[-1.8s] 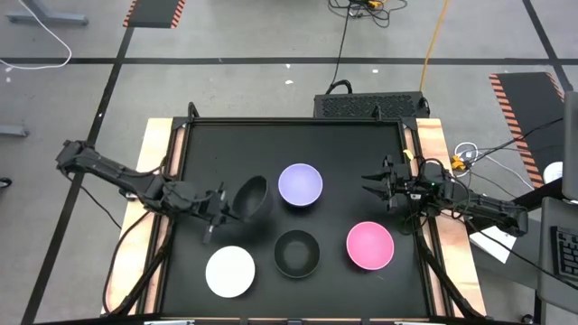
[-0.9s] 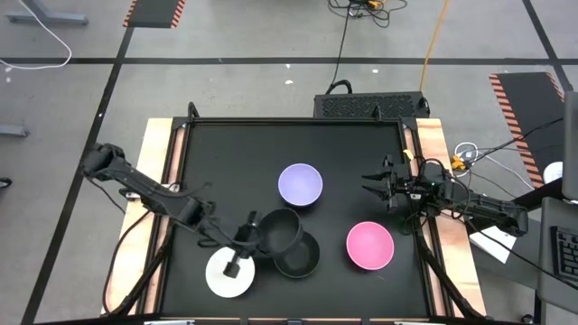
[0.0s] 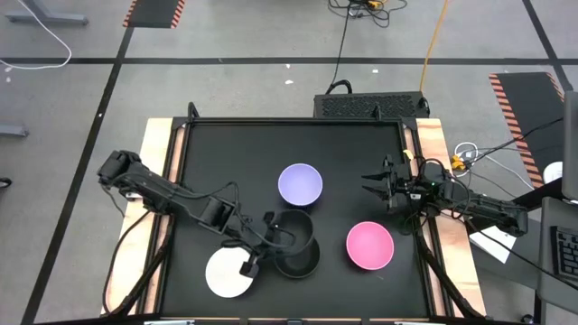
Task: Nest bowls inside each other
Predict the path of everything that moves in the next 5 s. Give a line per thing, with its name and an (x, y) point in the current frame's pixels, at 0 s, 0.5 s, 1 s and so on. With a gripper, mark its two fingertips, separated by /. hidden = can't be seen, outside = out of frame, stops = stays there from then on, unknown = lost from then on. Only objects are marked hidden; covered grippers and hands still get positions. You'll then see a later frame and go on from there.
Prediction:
black bowl: (291, 232) (291, 239) (293, 241) (295, 239) (295, 240) (299, 246) (303, 256) stops
left gripper: (282, 245)/(279, 248) (284, 250)/(281, 254) (287, 253)/(284, 257) (290, 254)/(286, 260) (293, 251)/(284, 264) (297, 254)/(284, 269) (302, 261)/(286, 277) (301, 260)/(287, 275) (301, 260)/(290, 273) (299, 262)/(293, 271) (299, 264)/(295, 269)

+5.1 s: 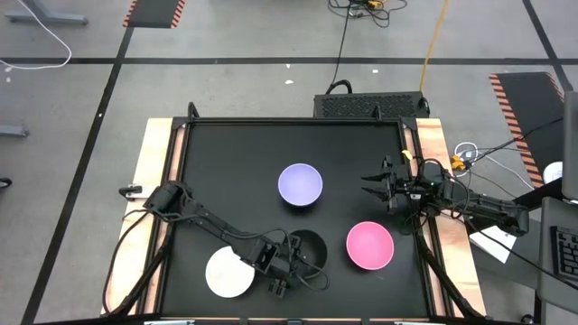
black bowl: (304, 252) (306, 252) (306, 251) (304, 249) (303, 246) (303, 234) (304, 221) (306, 202) (306, 183) stops
black bowl: (303, 254) (305, 253) (306, 252) (304, 250) (303, 247) (303, 235) (304, 223) (306, 204) (306, 184) stops
left gripper: (299, 265)/(295, 269) (300, 265)/(296, 269) (298, 264)/(294, 268) (298, 261)/(294, 266) (297, 259)/(294, 264) (299, 247)/(296, 252) (301, 235)/(298, 240) (303, 216)/(301, 221) (304, 196)/(303, 201) stops

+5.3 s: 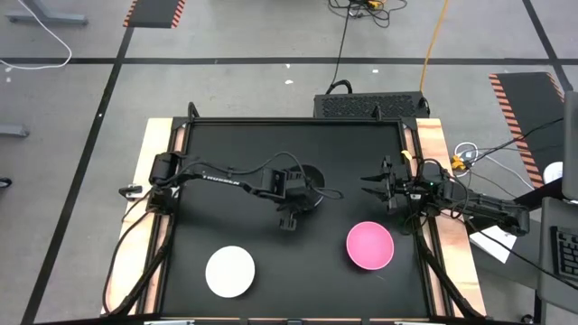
black bowl: (303, 185) (303, 207) (303, 218) stops
black bowl: (303, 187) (303, 209) (303, 219) stops
purple bowl: (303, 188) hidden hidden hidden hidden (303, 221) stops
left gripper: (303, 196)/(302, 203) (301, 218)/(298, 225) (300, 230)/(296, 237) (302, 225)/(295, 239) (306, 220)/(297, 237) (310, 216)/(301, 234) (282, 198)/(278, 215) (260, 187)/(259, 205) (240, 180)/(240, 197) (238, 184)/(238, 201) (235, 184)/(235, 200)

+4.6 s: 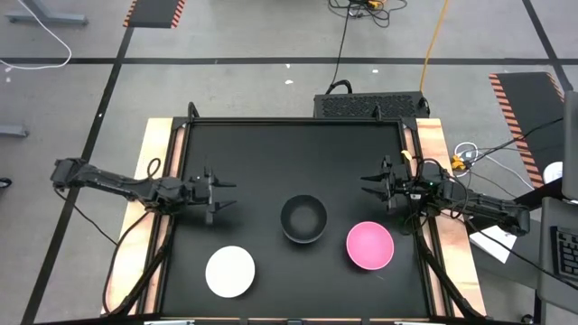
left gripper: (238, 185)/(238, 201) (235, 183)/(235, 200) (224, 179)/(224, 196) (225, 186)/(223, 203) (226, 192)/(223, 208) stops
right gripper: (360, 178)/(361, 188) (360, 178)/(361, 188) (360, 175)/(360, 185) (360, 174)/(361, 184) (365, 177)/(366, 187) (367, 188)/(368, 199) (364, 203)/(367, 212) (368, 212)/(373, 221) (371, 220)/(380, 230) (371, 222)/(379, 231) (373, 222)/(377, 227)

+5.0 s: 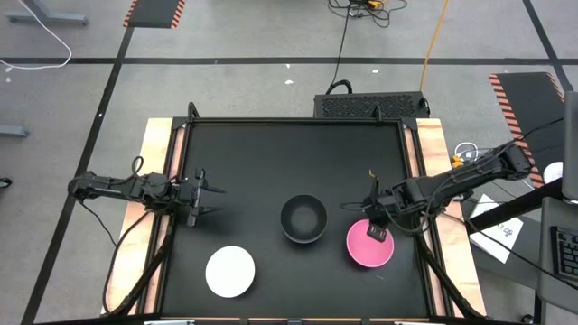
pink bowl: (370, 243) (360, 237) (350, 226) (340, 214) (328, 205) (314, 209) (307, 213) (307, 215) (304, 217) stops
right gripper: (373, 222)/(377, 227) (366, 217)/(369, 221) (356, 203)/(359, 208) (346, 190)/(348, 195) (333, 180)/(335, 185) (318, 184)/(320, 190) (311, 189)/(312, 195) (311, 192)/(312, 198) (307, 195)/(308, 200) stops

